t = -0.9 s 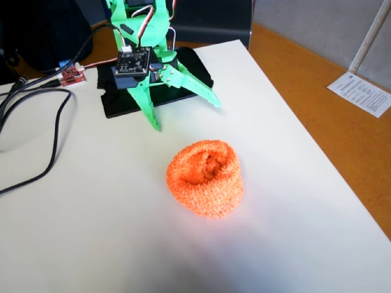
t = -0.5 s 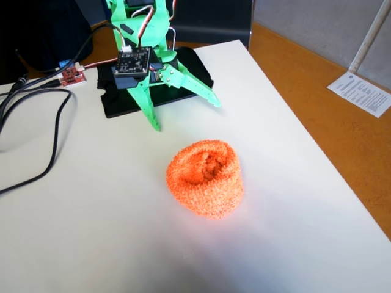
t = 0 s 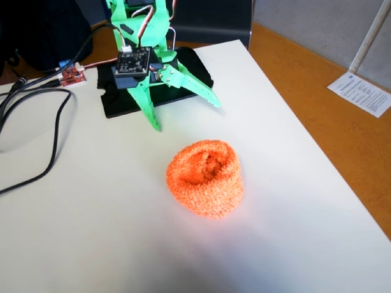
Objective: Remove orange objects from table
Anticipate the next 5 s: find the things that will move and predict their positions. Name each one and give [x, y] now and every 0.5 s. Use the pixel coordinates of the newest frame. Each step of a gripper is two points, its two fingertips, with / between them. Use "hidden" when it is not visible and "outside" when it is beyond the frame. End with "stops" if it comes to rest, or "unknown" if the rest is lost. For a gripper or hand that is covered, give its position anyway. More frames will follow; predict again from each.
orange fuzzy rolled sock: [205, 178] [205, 178] [205, 178] [205, 178] [205, 178] [205, 178] [205, 178] [204, 184] [190, 204] [188, 215] [188, 222]
green robot gripper: [159, 131]/[220, 107] [159, 131]/[220, 107] [161, 134]/[224, 105] [162, 137]/[227, 103] [172, 134]/[244, 91] [169, 176]/[260, 121] [162, 183]/[233, 136] [165, 197]/[224, 151] [164, 200]/[193, 179] [161, 201]/[205, 179] [151, 212]/[222, 168]

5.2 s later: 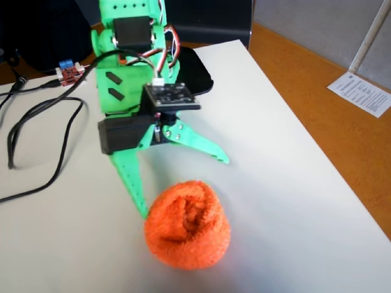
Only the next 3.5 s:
orange fuzzy rolled sock: [188, 225] [189, 225] [189, 226] [189, 228] [171, 245] [296, 149] [380, 84] hidden
green robot gripper: [146, 219]/[228, 163] [115, 239]/[214, 187] [133, 251]/[224, 204] [142, 247]/[225, 208] [143, 233]/[182, 233] [292, 142]/[307, 135] [388, 73]/[385, 61] [378, 50]/[367, 35]

